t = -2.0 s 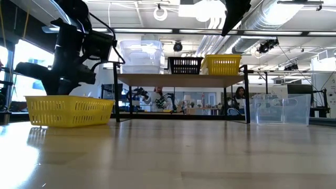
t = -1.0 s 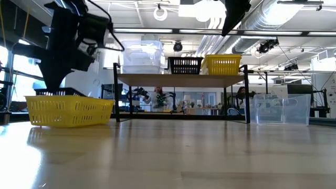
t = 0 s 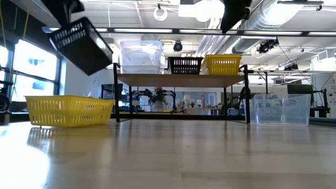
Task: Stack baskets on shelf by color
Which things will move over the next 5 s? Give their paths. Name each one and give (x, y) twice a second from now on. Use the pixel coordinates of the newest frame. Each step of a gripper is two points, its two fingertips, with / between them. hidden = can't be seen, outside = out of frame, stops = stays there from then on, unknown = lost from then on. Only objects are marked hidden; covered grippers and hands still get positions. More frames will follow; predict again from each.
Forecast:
black slotted basket: (81, 45) (84, 26) (104, 30) (124, 56) (131, 79) (133, 93) (136, 99) (138, 105) (141, 113) stops
robot's left gripper: (68, 29)/(68, 29) outside (89, 5)/(89, 5) (111, 48)/(111, 48) (121, 67)/(121, 67) (123, 83)/(123, 83) (130, 92)/(130, 92) (132, 96)/(132, 96) (136, 96)/(135, 96) (128, 63)/(128, 61) outside
robot's right gripper: (221, 29)/(223, 32) (220, 24)/(222, 27) (217, 21)/(219, 25) (211, 19)/(214, 23) (210, 19)/(213, 23) (209, 18)/(212, 22) (209, 18)/(212, 22) (209, 18)/(212, 22) (209, 18)/(212, 22) (209, 14)/(212, 19) (197, 5)/(201, 12)

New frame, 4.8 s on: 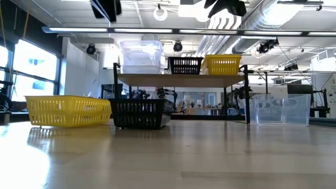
black slotted basket: (141, 113) (141, 113) (141, 113) (141, 113) (141, 113) (150, 113) (157, 64) (179, 15) (195, 4) (193, 14) (190, 31)
robot's left gripper: (114, 22)/(113, 20) outside outside outside outside outside outside outside outside outside outside
robot's right gripper: (205, 9)/(208, 15) (183, 13)/(192, 23) (172, 58)/(185, 65) (161, 82)/(175, 89) (164, 108)/(177, 112) (171, 112)/(171, 112) (177, 75)/(177, 75) (194, 19)/(194, 19) (207, 4)/(207, 4) (202, 17)/(202, 17) (199, 37)/(199, 37)

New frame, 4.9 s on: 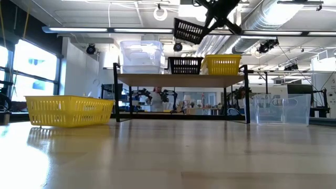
black slotted basket: (190, 31) (189, 29) (186, 36) (183, 48) (184, 55) (185, 60) (186, 63) stops
robot's left gripper: outside outside outside outside outside outside outside (86, 5)/(85, 3) (62, 42)/(62, 38) (54, 74)/(60, 72) (46, 95)/(54, 95)
robot's right gripper: (200, 36)/(200, 36) (197, 28)/(197, 28) (197, 38)/(197, 38) (195, 50)/(195, 50) (196, 56)/(196, 56) (196, 57)/(198, 57) (194, 51)/(199, 53) (194, 33)/(200, 35) (189, 20)/(195, 24) (189, 15)/(194, 19) (189, 14)/(194, 19)

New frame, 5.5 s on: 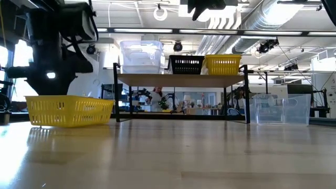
yellow slotted basket: (70, 111) (91, 105) (120, 56) (120, 32) (122, 36) (124, 39) (126, 40) (131, 41) (134, 41) (144, 43) (158, 39)
robot's left gripper: (52, 106)/(61, 106) (81, 105)/(82, 105) (109, 70)/(109, 70) (109, 48)/(109, 48) (109, 49)/(109, 49) (112, 50)/(112, 50) (113, 50)/(113, 50) (119, 50)/(119, 50) (120, 49)/(122, 48) (117, 50)/(127, 44) (122, 49)/(129, 44)
robot's right gripper: (190, 14)/(194, 19) (186, 2)/(188, 8) outside outside outside (131, 12)/(131, 18) (130, 25)/(131, 29) (133, 30)/(134, 31) (138, 33)/(138, 33) (148, 29)/(148, 29) (163, 16)/(163, 16)

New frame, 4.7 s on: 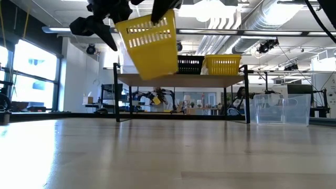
yellow slotted basket: (150, 44) (164, 37) (177, 30) (202, 8) (223, 17) (220, 36) (219, 48) (220, 55) (221, 59) (222, 62) (222, 63)
robot's left gripper: (117, 51)/(127, 46) (127, 43)/(133, 39) (128, 33)/(131, 28) (127, 33)/(130, 29) (131, 32)/(134, 27) (131, 33)/(135, 29) (130, 33)/(134, 30) (130, 33)/(134, 30) (130, 33)/(134, 30) (131, 33)/(134, 30) (133, 31)/(136, 27)
robot's right gripper: (154, 24)/(154, 24) (165, 13)/(165, 13) (174, 5)/(174, 5) outside (226, 4)/(226, 4) (227, 28)/(227, 28) (227, 39)/(227, 39) (227, 48)/(227, 48) (227, 45)/(225, 44) (235, 30)/(235, 31) (255, 27)/(259, 30)

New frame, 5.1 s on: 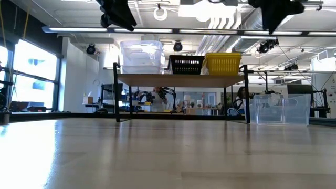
clear plastic bin: (278, 110) (278, 110) (278, 110) (278, 110) (278, 110) (274, 93) (271, 56) (254, 22) (224, 10) (195, 16) (175, 25)
robot's left gripper: (134, 30)/(136, 26) (134, 30)/(136, 26) (134, 30)/(136, 26) (134, 30)/(136, 26) (134, 30)/(136, 26) (134, 30)/(136, 26) (134, 29)/(136, 25) (135, 23)/(135, 18) (132, 10)/(132, 3) outside outside
robot's right gripper: (264, 30)/(268, 33) (280, 53)/(286, 52) (280, 76)/(287, 76) (285, 95)/(293, 95) (292, 108)/(297, 108) (293, 87)/(293, 87) (289, 46)/(289, 46) (273, 20)/(273, 20) (238, 16)/(238, 16) (211, 19)/(211, 19) (189, 36)/(189, 36)

